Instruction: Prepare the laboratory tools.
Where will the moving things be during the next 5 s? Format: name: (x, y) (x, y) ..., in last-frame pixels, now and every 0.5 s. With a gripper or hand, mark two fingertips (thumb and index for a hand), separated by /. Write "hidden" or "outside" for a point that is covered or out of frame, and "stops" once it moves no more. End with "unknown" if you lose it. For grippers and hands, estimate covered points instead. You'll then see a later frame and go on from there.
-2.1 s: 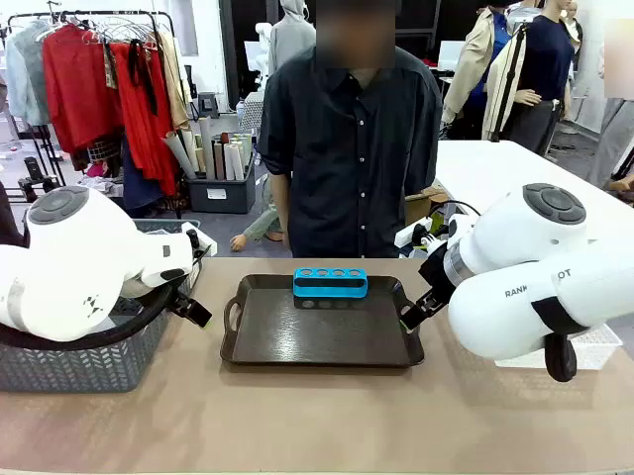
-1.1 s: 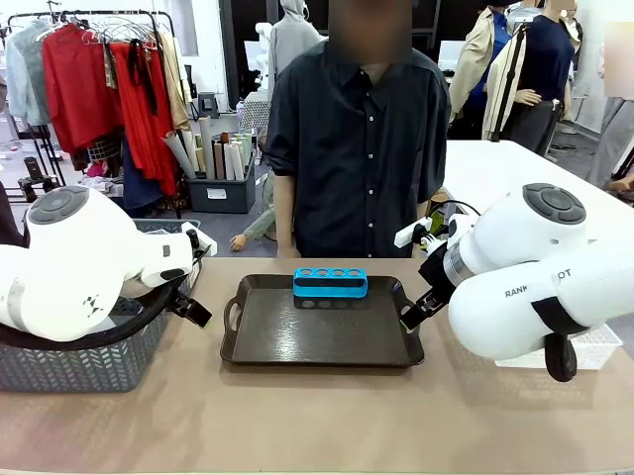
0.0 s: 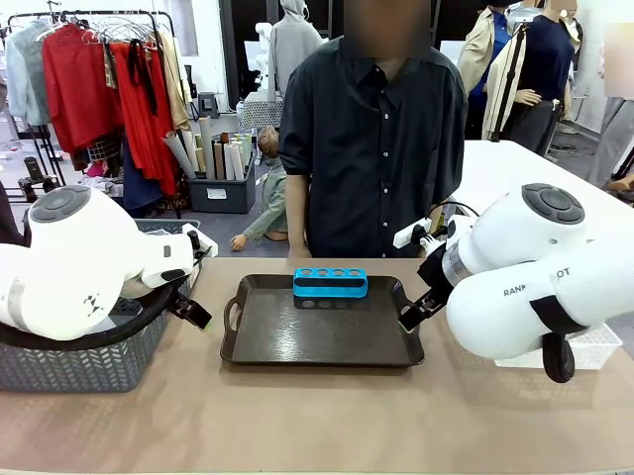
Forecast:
yellow test tube with blue cap: hidden hidden hidden (508, 299) (508, 299) (508, 299) (508, 299) (508, 299) (505, 289) (496, 264) (487, 239)
hand on the right: outside outside outside outside outside outside (434, 256)/(441, 266) (467, 255)/(480, 261) (501, 274)/(519, 276) (491, 251)/(509, 252) (481, 227)/(499, 228)
robot's left gripper: (205, 328)/(174, 308) (216, 328)/(186, 309) (221, 286)/(196, 271) (214, 260)/(191, 245) (212, 236)/(188, 221) (215, 226)/(191, 210) (216, 225)/(191, 208) (216, 226)/(191, 209) (216, 226)/(191, 209) (214, 225)/(190, 208) (150, 207)/(117, 189)
robot's right gripper: (423, 300)/(392, 321) (410, 298)/(378, 315) (420, 265)/(390, 278) (446, 225)/(416, 236) (455, 206)/(426, 215) (461, 200)/(432, 207) stops

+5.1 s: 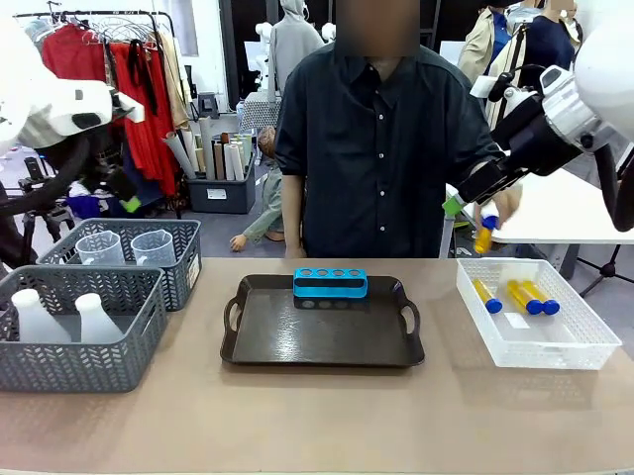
yellow test tube with blue cap: (485, 234) (422, 166) (360, 98) (354, 45) (354, 14) (354, 50) (354, 139) (355, 227) (354, 270) stops
clear plastic measuring cup: (101, 254) (101, 254) (101, 254) (101, 254) (101, 254) (101, 254) (101, 254) (101, 254) (98, 248) (95, 218) (101, 167)
hand on the right: (478, 223)/(497, 224) (419, 149)/(423, 148) (359, 76)/(349, 72) (358, 42)/(350, 37) outside outside outside (351, 240)/(357, 250) (362, 242)/(357, 246) (402, 248)/(391, 249) (438, 256)/(444, 267)
hand on the left: (304, 267)/(298, 279) (302, 268)/(296, 280) (300, 268)/(294, 280) (299, 268)/(293, 280) (299, 268)/(293, 280) (301, 267)/(295, 279) (305, 264)/(299, 276) (309, 261)/(303, 273) (314, 258)/(308, 271) (316, 260)/(310, 272) (314, 263)/(308, 275)
robot's left gripper: (134, 208)/(100, 190) (90, 234)/(50, 221) (92, 235)/(52, 223) (94, 248)/(54, 237) (102, 255)/(63, 247) (110, 266)/(72, 261) (104, 274)/(68, 271) (95, 275)/(79, 273) (88, 270)/(82, 269) (78, 234)/(72, 233) (80, 176)/(74, 174)

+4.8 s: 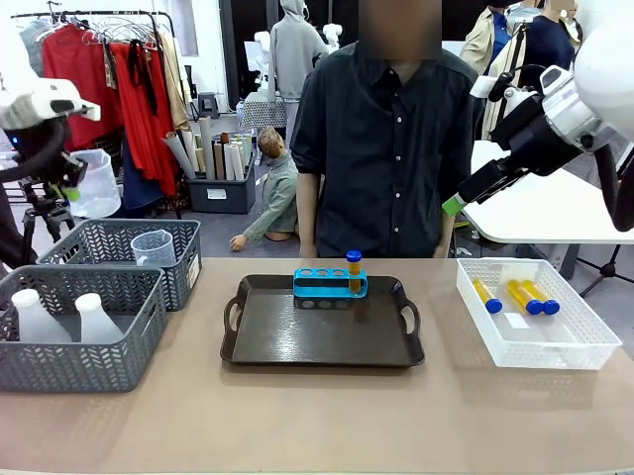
yellow test tube with blue cap: (487, 296) (487, 296) (487, 296) (454, 249) (414, 190) (380, 128) (367, 51) (369, 19) (364, 55) (354, 137) (344, 220)
clear plastic measuring cup: (93, 184) (112, 142) (118, 132) (149, 143) (186, 157) (229, 177) (289, 205) (315, 220) (319, 225) (333, 250) (347, 274)
hand on the right: (432, 267)/(438, 278) (446, 238)/(454, 249) (473, 277)/(492, 289) (447, 238)/(466, 247) (407, 177)/(424, 179) (378, 112)/(386, 107) (388, 42)/(373, 27) (395, 7)/(377, 2) (378, 40)/(367, 27) (361, 118)/(355, 113) (343, 197)/(344, 198)
hand on the left: (316, 263)/(310, 275) (312, 262)/(306, 274) (309, 260)/(303, 273) (305, 262)/(300, 274) stops
robot's left gripper: (75, 195)/(69, 193) (89, 155)/(84, 152) (92, 144)/(86, 141) (94, 147)/(89, 144) (146, 157)/(143, 153) (202, 185)/(201, 182) (260, 211)/(260, 207) (286, 222)/(286, 218) (286, 224)/(286, 221) (317, 270)/(317, 266) (326, 291)/(327, 288)

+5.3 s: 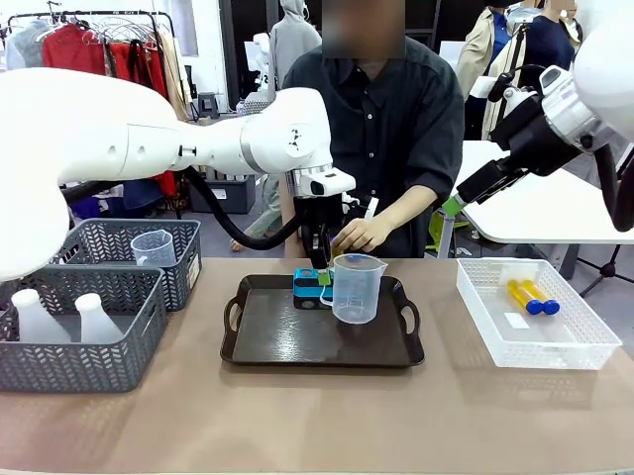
yellow test tube with blue cap: (524, 297) (524, 297) (524, 297) (524, 297) (524, 297) (524, 297) (524, 297) (524, 297) (525, 297) (500, 271) (437, 205)
clear plastic measuring cup: (356, 288) (353, 281) (352, 276) (358, 281) (364, 286) (365, 300) (365, 306) stops
hand on the right: (333, 244)/(337, 249) (333, 243)/(348, 249) (425, 251)/(435, 257) (422, 260)/(430, 269) (420, 269)/(425, 280) (420, 269)/(425, 281) (427, 263)/(433, 275) (480, 265)/(498, 269) (512, 283)/(537, 285) (492, 269)/(517, 274) (430, 195)/(448, 197)
hand on the left: (303, 263)/(297, 275) (306, 263)/(300, 275) (315, 263)/(309, 275) (314, 264)/(308, 276) (312, 265)/(306, 277) (310, 264)/(304, 276) (313, 263)/(307, 275) (317, 260)/(311, 273) (318, 259)/(313, 272) (316, 260)/(310, 272) (307, 263)/(301, 275)
robot's left gripper: (326, 286)/(327, 283) (323, 278)/(324, 275) (323, 274)/(324, 271) (323, 276)/(324, 273) (336, 280)/(337, 277) (337, 297)/(339, 294) (338, 303)/(341, 295) (334, 300)/(343, 281) (329, 288)/(338, 266) (303, 257)/(306, 234) (278, 231)/(258, 213)

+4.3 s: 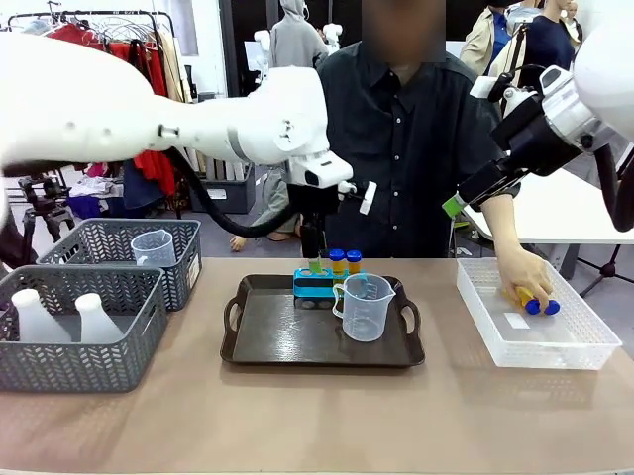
yellow test tube with blue cap: (525, 297) (462, 231) (400, 166) (357, 104) (351, 45) (351, 7) (348, 12) (337, 85) (324, 197) (322, 255) (323, 271)
hand on the right: (517, 299)/(544, 305) (455, 225)/(476, 228) (395, 158)/(406, 151) (361, 100)/(356, 83) (365, 39)/(351, 31) (370, 3)/(358, 0) (366, 5)/(353, 1) (344, 70)/(336, 56) (324, 186)/(321, 170) (322, 243)/(316, 234) (342, 254)/(333, 255)
hand on the left: (319, 258)/(313, 271) (310, 262)/(304, 274) (301, 265)/(295, 277) (293, 268)/(287, 279) (291, 268)/(285, 280) (291, 268)/(285, 280) (291, 268)/(285, 280) (292, 268)/(286, 280) (293, 266)/(287, 278) (297, 263)/(291, 275) (302, 260)/(296, 273)
robot's left gripper: (314, 271)/(320, 249) (292, 241)/(285, 220) (245, 228)/(212, 214) (230, 230)/(192, 217) (231, 229)/(194, 216) (181, 220)/(139, 209) (127, 259)/(77, 255) (112, 295)/(61, 294) (113, 302)/(63, 304) (113, 308)/(73, 310) (105, 312)/(84, 313)

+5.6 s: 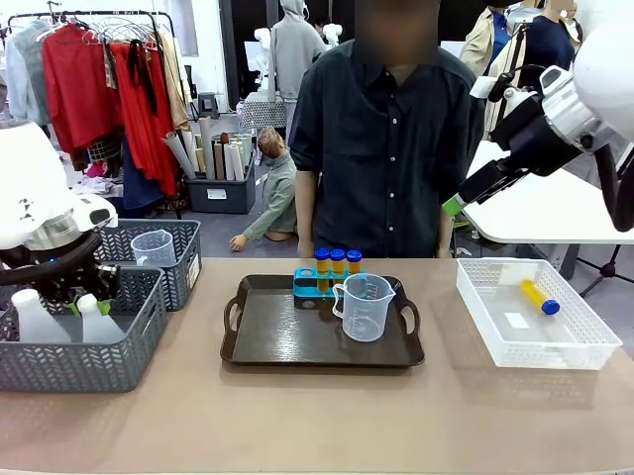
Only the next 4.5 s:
yellow test tube with blue cap: (540, 297) (540, 297) (540, 297) (540, 297) (540, 297) (537, 300) (524, 287) (451, 197) (364, 100) (353, 27)
white plastic conical flask: (100, 329) (100, 329) (100, 327) (85, 272) (104, 182) (120, 156) (137, 149) (181, 157) (248, 167) (281, 194)
hand on the right: (437, 267)/(442, 279) (428, 268)/(433, 280) (432, 264)/(438, 276) (430, 248)/(445, 255) (506, 278)/(528, 287) (522, 294)/(548, 305) (513, 287)/(540, 295) (441, 191)/(461, 184) (362, 92)/(373, 73) (355, 19)/(363, 12)
hand on the left: (314, 260)/(308, 273) (317, 262)/(311, 274) (315, 260)/(309, 273) (314, 260)/(308, 273) (313, 259)/(307, 272) (313, 258)/(307, 271) (309, 258)/(303, 271) (299, 263)/(293, 275) (294, 266)/(288, 278) (292, 267)/(287, 279)
robot's left gripper: (104, 313)/(83, 314) (104, 313)/(83, 314) (103, 310)/(82, 310) (88, 243)/(64, 241) (100, 154)/(75, 148) (138, 123)/(117, 115) (133, 123)/(111, 116) (187, 133)/(168, 124) (253, 147)/(240, 136) (288, 178)/(278, 166)

